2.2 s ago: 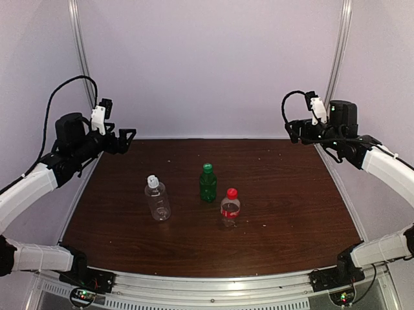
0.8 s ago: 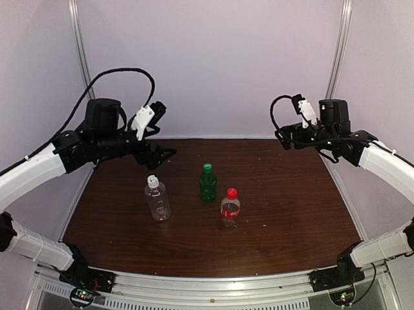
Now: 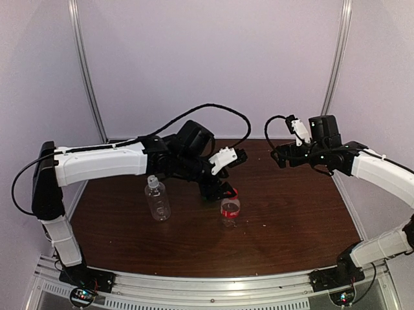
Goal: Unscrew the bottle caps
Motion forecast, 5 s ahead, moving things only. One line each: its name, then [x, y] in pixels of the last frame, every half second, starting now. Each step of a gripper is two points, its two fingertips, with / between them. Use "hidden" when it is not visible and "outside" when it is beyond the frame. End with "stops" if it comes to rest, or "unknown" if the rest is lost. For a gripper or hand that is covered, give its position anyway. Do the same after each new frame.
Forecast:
clear bottle with red label: [230, 210] [231, 211] [232, 208] [233, 193] [238, 179] [240, 175] [239, 175] [238, 174] [237, 174] [237, 172] [238, 161]
red bottle cap: [232, 193] [233, 194] [233, 189] [228, 171] [226, 153] [228, 149] [227, 148] [226, 147] [226, 147] [227, 145] [228, 137]
robot's left gripper: [228, 177]/[234, 195] [232, 193]/[236, 204] [234, 195]/[237, 203] [222, 161]/[225, 167] [228, 157]/[230, 162] [232, 154]/[233, 158] [232, 155]/[233, 160] [227, 145]/[226, 153] [229, 142]/[227, 146] [228, 141]/[228, 144] [229, 132]/[235, 132]
robot's right gripper: [271, 154]/[292, 149] [270, 159]/[291, 153] [270, 163]/[291, 157] [265, 170]/[277, 159] [245, 176]/[251, 161] [233, 183]/[236, 170] [233, 182]/[234, 173] [232, 182]/[231, 173] [231, 182]/[230, 173] [230, 178]/[231, 170] [231, 164]/[238, 156]

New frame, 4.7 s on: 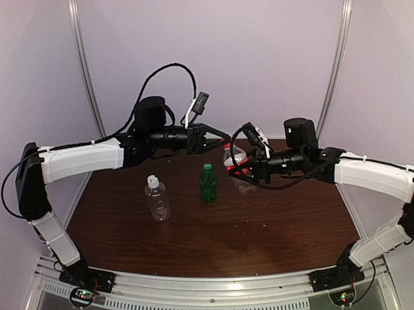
clear bottle with red label: [237, 167] [239, 158] [236, 169] [234, 175] [233, 175] [234, 168] [236, 159] [236, 164] [235, 172] [234, 176] [233, 173]
red bottle cap: [227, 141] [229, 134] [225, 143] [222, 148] [223, 147] [223, 141] [225, 133] [225, 139] [224, 145] [223, 148] [222, 143]
robot's left gripper: [228, 138]/[230, 140] [229, 132]/[234, 132] [221, 133]/[226, 138] [224, 133]/[220, 143] [227, 141]/[224, 147] [226, 138]/[225, 142] [226, 129]/[232, 129] [223, 135]/[231, 140] [224, 128]/[221, 142] [228, 140]/[223, 150] [227, 140]/[225, 145]
robot's right gripper: [229, 173]/[233, 165] [231, 164]/[238, 156] [229, 175]/[232, 165] [228, 184]/[226, 175] [229, 182]/[226, 173] [226, 176]/[226, 167] [228, 162]/[235, 154] [228, 169]/[233, 160] [229, 183]/[226, 174] [230, 184]/[225, 176] [228, 179]/[224, 171]

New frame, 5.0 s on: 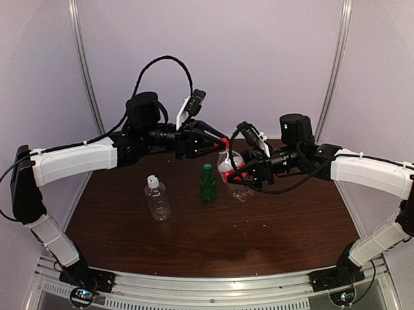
clear bottle with red label: [233, 172] [234, 162] [235, 158] [233, 166] [232, 172] [231, 170] [230, 165] [232, 156] [236, 153] [232, 165] [230, 172]
red bottle cap: [222, 143] [223, 136] [225, 133] [223, 139] [221, 143] [220, 142] [219, 139] [222, 132] [227, 129] [221, 140] [219, 145]
robot's left gripper: [227, 140]/[225, 145] [227, 128]/[232, 129] [219, 128]/[229, 131] [214, 119]/[214, 134] [224, 138]/[220, 148] [224, 137]/[221, 142] [223, 132]/[222, 136] [222, 127]/[228, 127] [219, 126]/[229, 128] [211, 119]/[217, 129] [219, 133]/[215, 144]
robot's right gripper: [228, 179]/[224, 171] [227, 162]/[232, 153] [227, 162]/[233, 153] [227, 176]/[226, 166] [227, 180]/[223, 170] [226, 180]/[222, 170] [223, 173]/[224, 163] [225, 162]/[232, 153] [227, 160]/[235, 151] [225, 175]/[228, 164] [224, 181]/[221, 171]

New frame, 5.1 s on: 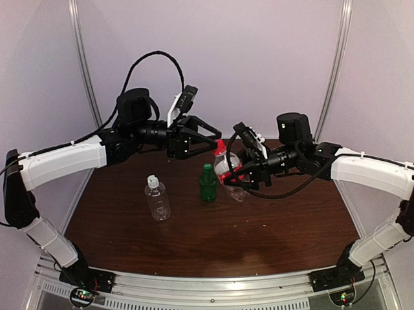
clear bottle with red label: [229, 174] [228, 172] [229, 156] [230, 156] [228, 168] [228, 172] [228, 171] [229, 165] [231, 159] [231, 157] [229, 169]
red bottle cap: [219, 146] [217, 144] [218, 130] [221, 132] [216, 142] [216, 144] [217, 143] [219, 138] [220, 133] [220, 132] [217, 142]
robot's left gripper: [220, 135]/[216, 145] [221, 139]/[219, 144] [218, 125]/[222, 126] [212, 124]/[222, 127] [211, 118]/[213, 132] [217, 130]/[211, 145] [219, 137]/[215, 147] [219, 135]/[218, 140] [222, 123]/[227, 124] [219, 122]/[230, 131] [212, 119]/[212, 136]
robot's right gripper: [225, 182]/[221, 171] [223, 179]/[221, 169] [222, 161]/[228, 152] [223, 163]/[229, 154] [222, 175]/[223, 165] [223, 182]/[220, 173] [223, 182]/[219, 172] [220, 175]/[220, 166] [223, 158]/[230, 149] [223, 162]/[228, 152] [222, 177]/[221, 165]

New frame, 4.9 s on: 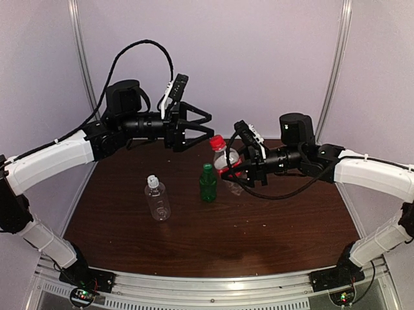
clear bottle with red label: [229, 168] [227, 172] [227, 169] [229, 154] [231, 155] [228, 163] [226, 168] [225, 173] [225, 170] [229, 156] [231, 155]
red bottle cap: [217, 141] [215, 144] [216, 140] [219, 127] [220, 130] [218, 136] [216, 140] [214, 144] [213, 142] [216, 131] [218, 131]
robot's left gripper: [211, 118]/[213, 134] [217, 134]/[212, 148] [218, 139]/[216, 146] [221, 124]/[226, 126] [220, 125]/[229, 129] [212, 123]/[216, 136] [215, 132]/[208, 148] [218, 139]/[212, 150] [217, 139]/[214, 145] [216, 128]/[221, 129] [219, 129]/[224, 129]
robot's right gripper: [222, 176]/[222, 165] [222, 181]/[218, 171] [220, 179]/[218, 169] [222, 158]/[229, 149] [223, 161]/[231, 151] [221, 172]/[223, 161] [220, 182]/[217, 171] [220, 183]/[216, 173] [218, 178]/[218, 167] [221, 161]/[229, 152] [223, 162]/[231, 153]

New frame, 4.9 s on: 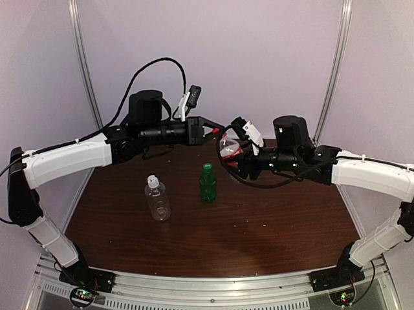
clear bottle with red label: [232, 156] [230, 155] [230, 161] [228, 170] [227, 175] [227, 174] [229, 162] [234, 155] [244, 149] [257, 144] [267, 142]
red bottle cap: [218, 131] [219, 131] [219, 134] [217, 143] [216, 146] [216, 144] [217, 133] [219, 127] [216, 128] [215, 163] [219, 209]
robot's left gripper: [219, 130]/[223, 129] [220, 128]/[226, 129] [218, 123]/[224, 129] [218, 124]/[212, 140] [220, 135]/[215, 148] [220, 142]/[216, 149] [220, 133]/[220, 137] [218, 126]/[224, 127] [217, 123]/[223, 124] [214, 164]/[218, 170] [222, 212]/[225, 218]
robot's right gripper: [223, 162]/[231, 153] [222, 161]/[230, 151] [224, 164]/[229, 154] [222, 181]/[221, 170] [221, 182]/[218, 172] [222, 181]/[219, 171] [220, 168]/[223, 158] [224, 158]/[234, 149] [231, 159]/[240, 150] [248, 145]/[258, 139] [259, 144]/[269, 140]

